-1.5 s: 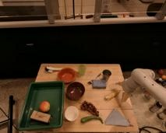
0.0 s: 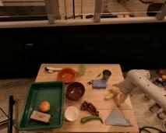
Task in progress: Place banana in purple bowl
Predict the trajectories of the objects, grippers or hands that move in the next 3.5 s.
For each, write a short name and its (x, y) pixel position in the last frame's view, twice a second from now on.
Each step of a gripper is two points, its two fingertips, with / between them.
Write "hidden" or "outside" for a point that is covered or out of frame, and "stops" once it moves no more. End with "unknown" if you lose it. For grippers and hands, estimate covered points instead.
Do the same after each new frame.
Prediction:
yellow banana: (112, 95) (111, 94) (110, 93) (109, 91) (108, 90) (107, 88) (106, 87) (105, 86)
robot gripper: (113, 86)/(120, 103) (111, 85)/(117, 101) (109, 85)/(115, 100) (108, 85)/(112, 98) (106, 85)/(110, 96) (105, 84)/(107, 94) (103, 84)/(104, 92) (101, 84)/(102, 90)

